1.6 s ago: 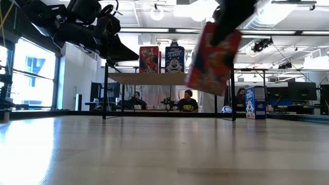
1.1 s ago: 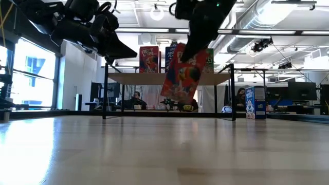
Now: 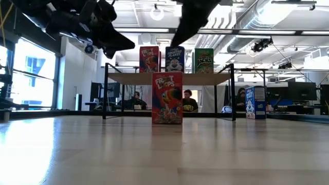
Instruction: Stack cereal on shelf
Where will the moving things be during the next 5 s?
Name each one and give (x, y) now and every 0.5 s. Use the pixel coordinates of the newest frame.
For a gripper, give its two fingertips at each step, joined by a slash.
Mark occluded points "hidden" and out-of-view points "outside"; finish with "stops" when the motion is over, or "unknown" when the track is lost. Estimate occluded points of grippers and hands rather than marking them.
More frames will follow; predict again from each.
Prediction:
red Froot Loops box: (167, 98) (167, 98) (167, 98) (167, 98) (167, 98) (165, 89) (158, 68) (144, 53) (145, 56) stops
robot's left gripper: (135, 47)/(135, 46) (156, 48)/(155, 45) (165, 68)/(164, 62) (164, 71)/(164, 67) (167, 78)/(165, 77) (167, 81)/(166, 81) (153, 49)/(151, 48) (141, 40)/(141, 39) (145, 43)/(145, 43) (139, 33)/(141, 33) (132, 51)/(133, 51)
robot's right gripper: (171, 45)/(171, 47) (198, 51)/(197, 52) (207, 55)/(207, 55) (208, 54)/(208, 54) (207, 52)/(207, 52) (208, 52)/(208, 52) stops

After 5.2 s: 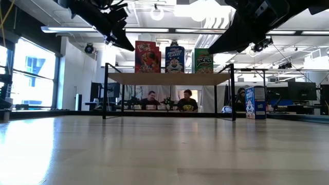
blue Frosted Flakes box: (256, 102) (256, 102) (256, 102) (256, 102) (256, 102) (256, 102) (256, 102) (256, 102) (253, 83) (238, 41) (194, 36)
robot's left gripper: (135, 50)/(135, 50) (138, 49)/(138, 49) (134, 36)/(134, 36) (129, 25)/(129, 24) (129, 26)/(129, 25) stops
robot's right gripper: (209, 50)/(209, 51) (209, 50)/(209, 51) (208, 35)/(207, 36) (238, 38)/(238, 38) (253, 62)/(263, 62) (251, 80)/(267, 81) (249, 89)/(264, 89) (249, 96)/(261, 95) (246, 82)/(255, 82) (238, 28)/(245, 29) (188, 18)/(192, 21)

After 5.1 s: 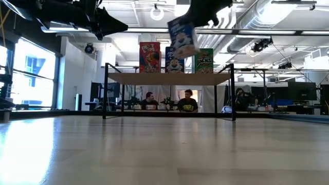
blue Frosted Flakes box: (184, 38) (178, 51) (182, 55) (182, 55) (182, 55) (181, 56) (181, 56) (180, 57) (178, 57) (175, 58) (174, 58)
robot's left gripper: (129, 28)/(129, 28) (129, 28)/(129, 27) (129, 28)/(129, 27) (128, 29)/(129, 29) (128, 30)/(128, 30) (128, 30)/(128, 30) (128, 32)/(128, 31) (128, 32)/(128, 32) (127, 35)/(127, 35) stops
robot's right gripper: (181, 23)/(185, 26) (172, 39)/(177, 42) (172, 43)/(180, 45) (186, 30)/(192, 29) (196, 56)/(196, 56) (194, 61)/(195, 61) (188, 54)/(188, 54) (179, 59)/(180, 59) (194, 60)/(194, 60) (185, 63)/(185, 63) (184, 53)/(184, 53)

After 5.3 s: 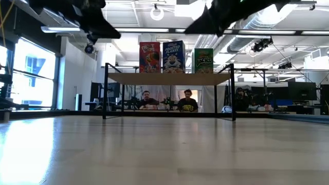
green Apple Jacks box: hidden hidden hidden hidden hidden hidden hidden (65, 71) (126, 77) (152, 84) (153, 89)
robot's left gripper: (122, 36)/(122, 36) (82, 41)/(82, 39) outside outside outside outside outside (59, 49)/(60, 40) (132, 53)/(134, 47) (148, 66)/(147, 62) (152, 67)/(150, 60)
robot's right gripper: (184, 33)/(184, 33) (197, 20)/(197, 20) (206, 23)/(206, 23) (206, 26)/(206, 26) (205, 28)/(205, 28) (205, 28)/(205, 28) (205, 28)/(205, 28) (206, 28)/(206, 28) (207, 28)/(207, 28) stops

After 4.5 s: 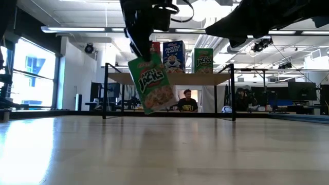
green Apple Jacks box: (152, 84) (153, 89) (153, 94) (153, 97) (153, 97) (153, 97) (153, 97) (153, 92) (174, 64) (203, 31) (209, 38)
robot's left gripper: (148, 66)/(147, 62) (152, 67)/(150, 60) (153, 40)/(148, 32) (136, 27)/(134, 23) (130, 36)/(129, 34) (130, 38)/(129, 36) stops
robot's right gripper: (208, 30)/(208, 30) (208, 30)/(208, 30) (204, 32)/(203, 33) (184, 30)/(185, 41) (157, 44)/(161, 52) (150, 64)/(156, 69) (155, 77)/(159, 80) (156, 77)/(158, 81) (161, 54)/(161, 60) (210, 13)/(208, 19) (212, 22)/(211, 26)

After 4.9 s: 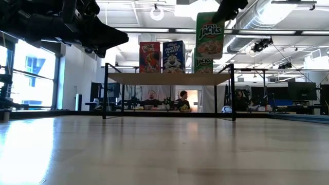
green Apple Jacks box: (210, 36) (208, 45) (206, 54) (206, 57) (207, 58) (207, 58) (204, 59) stops
robot's left gripper: (129, 39)/(128, 37) (129, 40)/(128, 37) (129, 40)/(128, 38) (129, 40)/(128, 38) (129, 40)/(128, 38) (129, 40)/(129, 38) (130, 39)/(129, 37) (129, 34)/(128, 32) (123, 34)/(123, 34) (108, 38)/(108, 38) (94, 33)/(94, 33)
robot's right gripper: (212, 21)/(211, 25) (211, 35)/(211, 37) (208, 44)/(208, 45) (205, 47)/(207, 47) (206, 40)/(208, 40) (226, 43)/(227, 44) (216, 57)/(216, 57) (220, 55)/(220, 55) (223, 38)/(223, 38) (237, 31)/(237, 31) (255, 22)/(255, 22)

